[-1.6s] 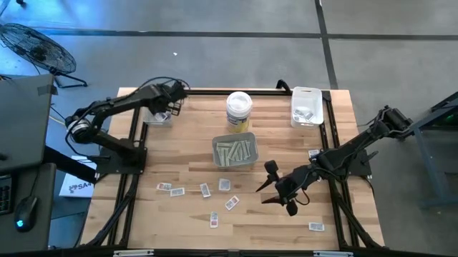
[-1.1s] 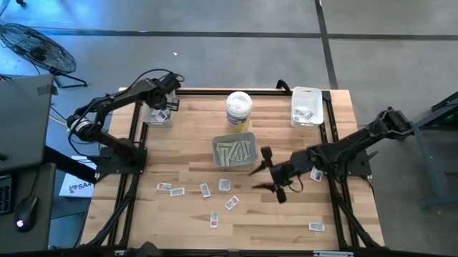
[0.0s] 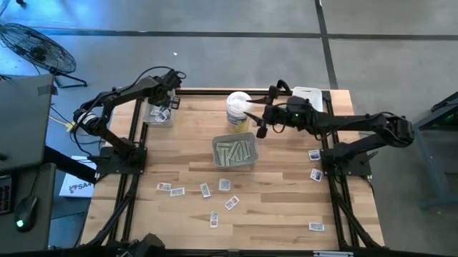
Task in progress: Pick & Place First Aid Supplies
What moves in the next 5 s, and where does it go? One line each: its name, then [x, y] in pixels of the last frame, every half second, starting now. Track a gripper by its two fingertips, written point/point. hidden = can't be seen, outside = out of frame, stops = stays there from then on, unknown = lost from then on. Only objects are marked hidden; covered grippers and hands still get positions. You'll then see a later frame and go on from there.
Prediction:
small white first aid packet: [205, 190] [205, 190] [205, 190] [205, 190] [207, 190] [209, 190] [214, 194] [224, 202] hidden hidden hidden
robot's left gripper: [157, 101]/[162, 102] [171, 94]/[177, 96] [194, 138]/[198, 141] [205, 191]/[205, 197] [206, 192]/[206, 197] [207, 192]/[207, 192] [217, 202]/[217, 203] [225, 214]/[225, 214] [230, 204]/[230, 205] [216, 186]/[217, 196] [211, 168]/[214, 179]
robot's right gripper: [244, 112]/[246, 102] [243, 117]/[246, 107] [243, 148]/[245, 138] [256, 185]/[255, 175] [260, 190]/[259, 180] [260, 214]/[258, 203] [241, 225]/[239, 215] [231, 214]/[230, 204] [227, 204]/[227, 203] [243, 182]/[243, 181] [293, 123]/[293, 123]

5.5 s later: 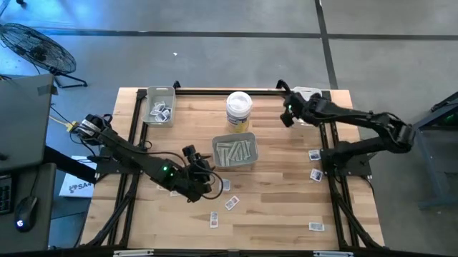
robot's left gripper: [211, 156]/[215, 166] [212, 146]/[217, 155] [213, 139]/[218, 147] [216, 139]/[221, 147] [219, 143]/[224, 152] [214, 144]/[218, 153] [203, 139]/[207, 147] [191, 140]/[195, 149] stops
robot's right gripper: [297, 108]/[297, 108] [308, 107]/[308, 107] [303, 108]/[306, 106] [303, 104]/[307, 102] [299, 105]/[303, 104] [295, 115]/[299, 113] [305, 145]/[308, 143] [308, 150]/[312, 148] [312, 150]/[316, 148] [311, 153]/[315, 152] [310, 154]/[314, 152]

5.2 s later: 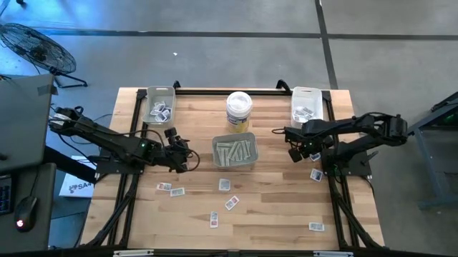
white and blue first aid packet: [314, 154] [314, 153] [311, 152] [301, 158] hidden hidden hidden hidden hidden [255, 176] [248, 178]
robot's left gripper: [190, 141]/[192, 150] [190, 141]/[193, 150] [193, 137]/[196, 146] [200, 143]/[202, 153] [200, 143]/[202, 153] [200, 143]/[202, 153] [200, 143]/[202, 153] [200, 144]/[202, 153] [200, 144]/[202, 153] [206, 147]/[207, 157] [218, 169]/[215, 179]
robot's right gripper: [310, 155]/[314, 153] [310, 155]/[311, 154] [302, 151]/[302, 151] [297, 155]/[297, 155] [298, 163]/[301, 160] [295, 164]/[298, 161] [293, 165]/[295, 162] [296, 166]/[297, 163] [296, 164]/[296, 164] [275, 172]/[276, 172] [248, 190]/[248, 190]

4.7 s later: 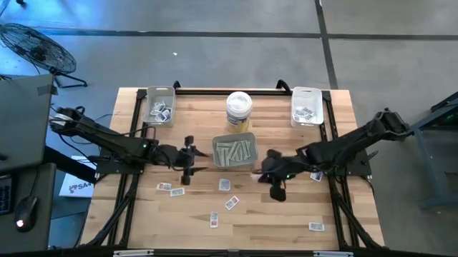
white and blue first aid packet: [255, 176] [243, 179] [231, 182] [223, 183] [212, 167] hidden hidden [162, 114] [162, 114] hidden hidden
robot's left gripper: [209, 157]/[208, 167] [222, 174]/[218, 184] [224, 180]/[219, 191] [222, 185]/[220, 188] [219, 178]/[219, 178] [182, 117]/[182, 117] [159, 98]/[159, 98] [160, 103]/[160, 103] [160, 105]/[160, 105] [160, 105]/[165, 107] [172, 106]/[173, 106]
robot's right gripper: [259, 181]/[259, 181] [246, 195]/[246, 195] [228, 193]/[228, 193] [224, 184]/[224, 184] [226, 185]/[225, 180] [234, 183]/[233, 175] [232, 174]/[232, 166] [231, 172]/[232, 164] [232, 174]/[232, 166] [232, 169]/[233, 161] [232, 169]/[232, 162]

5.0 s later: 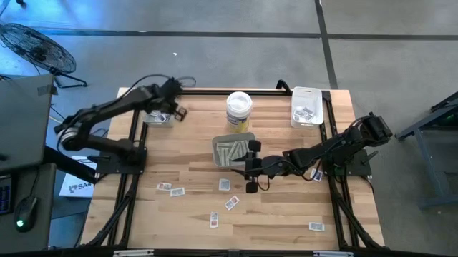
white packet with red print: [164, 186] [164, 186] [164, 186] hidden hidden hidden hidden hidden hidden hidden [182, 168]
robot's left gripper: [172, 106]/[173, 106] [177, 155]/[177, 155] [156, 175]/[156, 175] [159, 184]/[159, 184] [159, 184]/[159, 184] [160, 182]/[162, 186] [162, 181]/[165, 186] [164, 183]/[166, 188] [156, 181]/[158, 185] [158, 180]/[159, 183] [164, 172]/[164, 172]

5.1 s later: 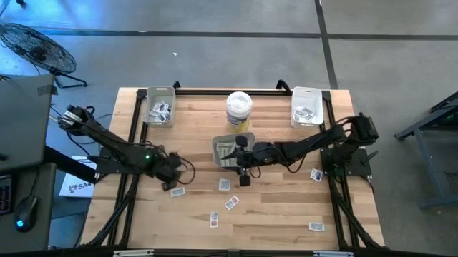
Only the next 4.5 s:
white packet with red print: [182, 168] [195, 160] [208, 151] [212, 150] [217, 149] [257, 139] [298, 126] [301, 113] hidden hidden
robot's left gripper: [171, 169]/[171, 169] [197, 159]/[197, 159] [205, 149]/[205, 149] [208, 150]/[208, 150] [208, 151]/[209, 152] [199, 150]/[200, 159] [200, 157]/[200, 167] [200, 161]/[200, 170] stops
robot's right gripper: [222, 167]/[222, 159] [220, 165]/[220, 158] [216, 160]/[217, 152] [216, 155]/[217, 151] [218, 151]/[218, 151] [252, 125]/[252, 125] [293, 101]/[293, 101] [306, 100]/[306, 100] [306, 110]/[308, 109] [305, 106]/[310, 103]

